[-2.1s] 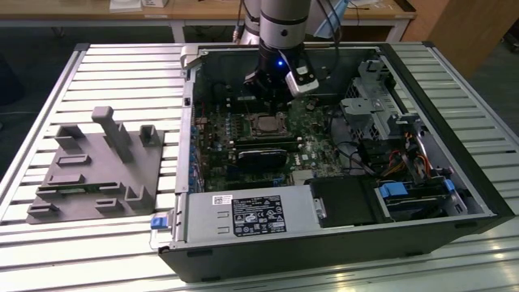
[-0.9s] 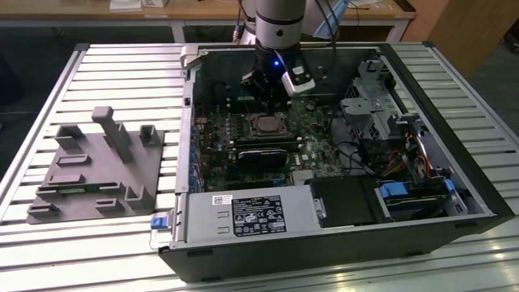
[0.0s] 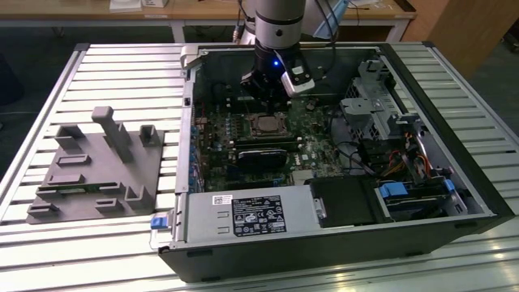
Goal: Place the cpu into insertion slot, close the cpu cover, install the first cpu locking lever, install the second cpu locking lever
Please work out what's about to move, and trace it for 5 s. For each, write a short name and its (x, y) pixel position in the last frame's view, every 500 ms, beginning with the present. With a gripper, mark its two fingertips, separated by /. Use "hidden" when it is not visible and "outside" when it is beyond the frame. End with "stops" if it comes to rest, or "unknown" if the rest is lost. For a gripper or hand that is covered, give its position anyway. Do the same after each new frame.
gripper: (270, 117)/(270, 117) (270, 117)/(270, 117) (271, 115)/(270, 115) (271, 113)/(271, 113) (270, 112)/(270, 112) (265, 113)/(265, 113) (259, 113)/(259, 113) (253, 113)/(253, 113) (248, 114)/(247, 114) (244, 113)/(243, 113) (240, 110)/(240, 110)

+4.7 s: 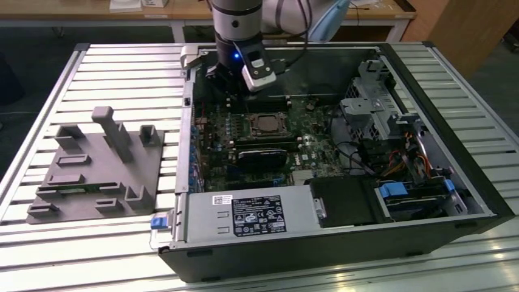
metal cpu locking lever: (247, 108) (247, 108) (247, 108) (247, 108) (247, 108) (248, 107) (249, 106) (252, 105) (260, 106) stops
gripper: (242, 112)/(242, 112) (239, 109)/(239, 109) (237, 104)/(237, 104) (237, 100)/(237, 100) (237, 100)/(237, 100) (239, 100)/(238, 100) (242, 101)/(242, 101) (247, 100)/(247, 100) (252, 100)/(252, 100) (259, 100)/(259, 100) (259, 100)/(259, 100)

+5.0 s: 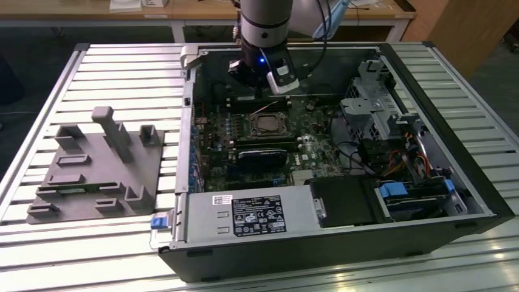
gripper: (259, 100)/(259, 100) (260, 101)/(260, 101) (262, 103)/(262, 103) (264, 104)/(264, 104) (265, 104)/(264, 104) (265, 105)/(265, 105) (267, 105)/(266, 105) (267, 104)/(267, 104) (267, 105)/(267, 105) stops

